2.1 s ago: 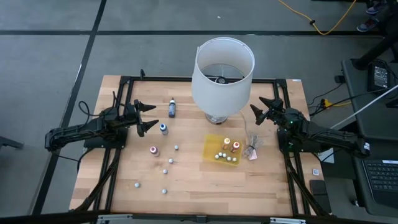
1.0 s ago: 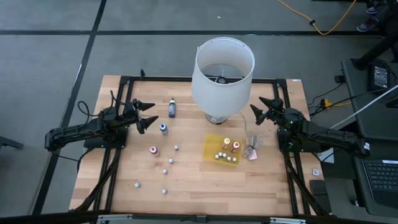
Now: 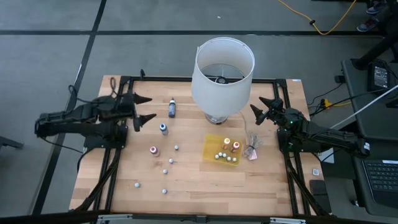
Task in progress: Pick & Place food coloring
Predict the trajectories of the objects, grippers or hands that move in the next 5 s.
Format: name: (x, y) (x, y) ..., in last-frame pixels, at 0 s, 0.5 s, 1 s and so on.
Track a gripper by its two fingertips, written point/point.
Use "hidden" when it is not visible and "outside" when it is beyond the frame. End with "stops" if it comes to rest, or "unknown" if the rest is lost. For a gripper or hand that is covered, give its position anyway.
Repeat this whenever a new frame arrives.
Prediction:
robot's left gripper: (153, 100)/(158, 114) (173, 112)/(176, 128) (176, 117)/(177, 133) (171, 125)/(169, 141) (173, 131)/(172, 147) (178, 137)/(176, 152) (179, 138)/(177, 153) (178, 139)/(176, 151) (178, 140)/(176, 151) (178, 141)/(177, 150) (177, 143)/(177, 146)

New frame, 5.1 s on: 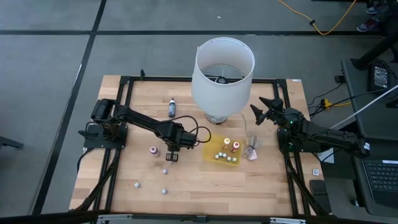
robot's left gripper: (178, 143)/(177, 146) (182, 144)/(182, 147) (193, 141)/(192, 144) (208, 143)/(208, 146) (215, 148)/(215, 151) (214, 150)/(213, 152) (214, 150)/(212, 154) (213, 148)/(211, 154) (211, 136)/(212, 146) (196, 135)/(199, 147) (171, 127)/(177, 138)

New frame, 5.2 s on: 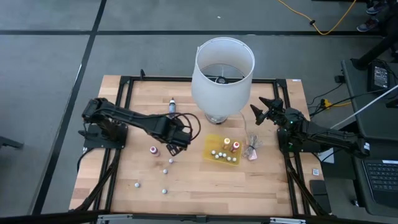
robot's left gripper: (165, 131)/(172, 140) (170, 140)/(178, 148) (169, 150)/(178, 156) (170, 157)/(178, 164) (169, 158)/(177, 166) (170, 158)/(175, 164) (170, 159)/(174, 162) (171, 159)/(174, 161) (185, 151)/(187, 154) (194, 146)/(196, 149) (209, 150)/(211, 152)

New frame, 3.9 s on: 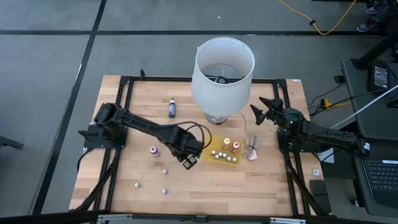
robot's left gripper: (181, 153)/(183, 155) (192, 146)/(194, 148) (207, 150)/(209, 152) (213, 150)/(215, 152) (213, 155)/(215, 157) (213, 156)/(215, 158) (212, 156)/(216, 160) (212, 151)/(219, 158) (200, 150)/(207, 161) (196, 147)/(200, 160) (178, 156)/(178, 170)

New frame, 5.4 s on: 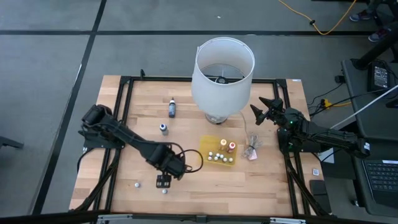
robot's left gripper: (169, 162)/(168, 176) (167, 163)/(166, 176) (166, 162)/(166, 174) (167, 166)/(167, 173) (167, 169)/(166, 173) (166, 170)/(166, 173) (171, 164)/(171, 166) (185, 150)/(185, 152) (202, 147)/(202, 150) (205, 151)/(205, 153) (206, 152)/(207, 155)

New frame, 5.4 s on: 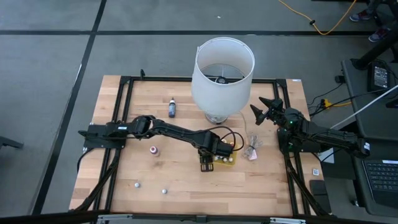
robot's left gripper: (206, 151)/(206, 158) (208, 146)/(209, 157) (198, 158)/(201, 168) (178, 165)/(179, 175) (161, 167)/(166, 175) (160, 176)/(167, 181) (162, 184)/(169, 188) (162, 188)/(169, 192) (162, 190)/(169, 194) (164, 191)/(166, 192) (171, 174)/(173, 177)

